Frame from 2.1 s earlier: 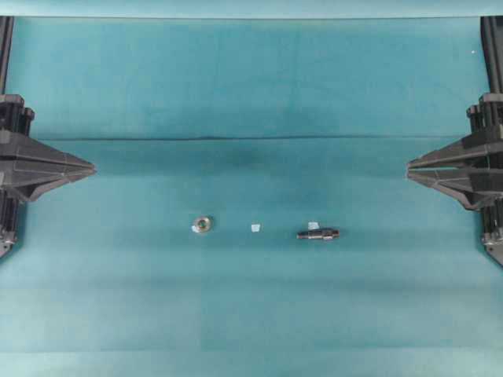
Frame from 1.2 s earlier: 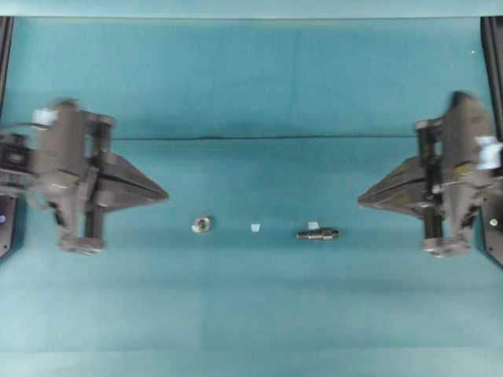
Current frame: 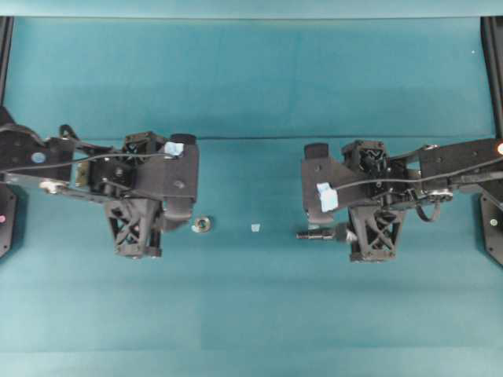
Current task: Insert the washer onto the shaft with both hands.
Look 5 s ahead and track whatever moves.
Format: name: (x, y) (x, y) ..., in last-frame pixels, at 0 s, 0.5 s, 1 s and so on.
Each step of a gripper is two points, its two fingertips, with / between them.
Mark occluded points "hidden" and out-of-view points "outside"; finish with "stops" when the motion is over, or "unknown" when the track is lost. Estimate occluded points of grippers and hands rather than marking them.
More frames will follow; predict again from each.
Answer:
robot's left gripper: (194, 197)/(193, 225) (205, 196)/(203, 241) (208, 200)/(207, 243) (212, 203)/(212, 245) (212, 204)/(212, 245) (211, 203)/(212, 245) (211, 204)/(212, 245) (211, 204)/(211, 245) (211, 205)/(211, 243) (211, 215)/(211, 233) (210, 215)/(210, 233)
robot's right gripper: (333, 225)/(332, 205) (328, 245)/(330, 194) (325, 247)/(327, 199) (324, 250)/(326, 202) (328, 251)/(330, 204) (326, 252)/(327, 206) (327, 256)/(326, 209) (326, 257)/(325, 210) (326, 256)/(325, 210) (328, 243)/(327, 223) (329, 236)/(329, 231)

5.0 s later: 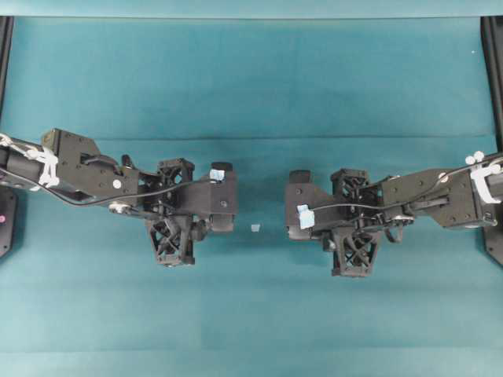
silver metal washer: (202, 224) (202, 224) (202, 224) (202, 224) (202, 224) (205, 217) (209, 210) (214, 211) (227, 225) (231, 225) (236, 227)
dark metal shaft: (317, 234) (317, 234) (317, 232) (317, 231) (317, 231) (312, 223) (307, 221) (307, 225) (302, 229) (298, 232) (296, 235)
robot's left gripper: (210, 215)/(210, 233) (210, 215)/(210, 233) (210, 215)/(210, 233) (209, 215)/(209, 233) (210, 215)/(209, 233) (213, 212)/(213, 230) (209, 198)/(209, 218) (217, 197)/(217, 218) (230, 213)/(230, 234) (233, 213)/(232, 234) (235, 214)/(234, 235)
robot's right gripper: (329, 236)/(329, 231) (330, 236)/(330, 231) (330, 231)/(330, 226) (330, 231)/(330, 226) (330, 231)/(330, 226) (323, 222)/(323, 217) (311, 225)/(311, 220) (315, 229)/(315, 224) (310, 234)/(310, 229) (305, 237)/(305, 232) (303, 242)/(303, 237)

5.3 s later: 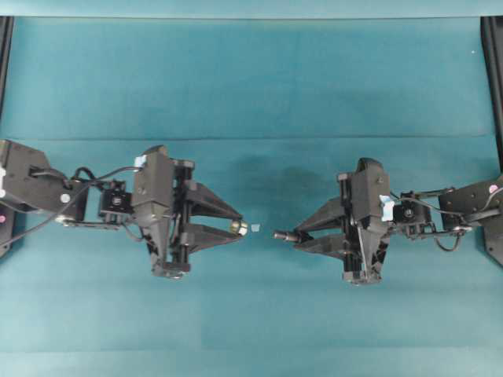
silver metal washer: (239, 228) (246, 229) (254, 229) (263, 233) (264, 235) (269, 235) (271, 236) (273, 236) stops
dark metal shaft: (295, 236) (288, 236) (282, 236) (281, 236) (279, 236) stops
robot's left gripper: (240, 216)/(240, 236) (256, 217)/(256, 237) (257, 218)/(257, 238) (265, 221)/(265, 242) (267, 222)/(267, 243) (272, 224)/(272, 244) (271, 224)/(272, 244) (276, 225)/(277, 245) (277, 225)/(278, 245) (280, 226)/(281, 246) (282, 223)/(283, 244)
robot's right gripper: (301, 242)/(301, 237) (297, 242)/(297, 237) (292, 242)/(291, 238) (290, 242)/(290, 237) (288, 242)/(288, 237) stops

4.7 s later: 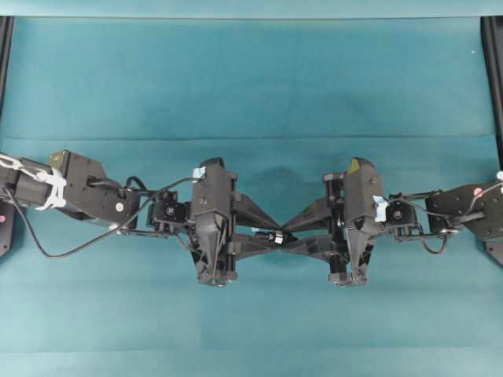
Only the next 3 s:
robot's left gripper: (280, 226)/(281, 245) (283, 209)/(285, 254) (285, 204)/(287, 248) (237, 202)/(238, 246) (185, 197)/(184, 242) (166, 194)/(164, 239) (166, 194)/(164, 239)

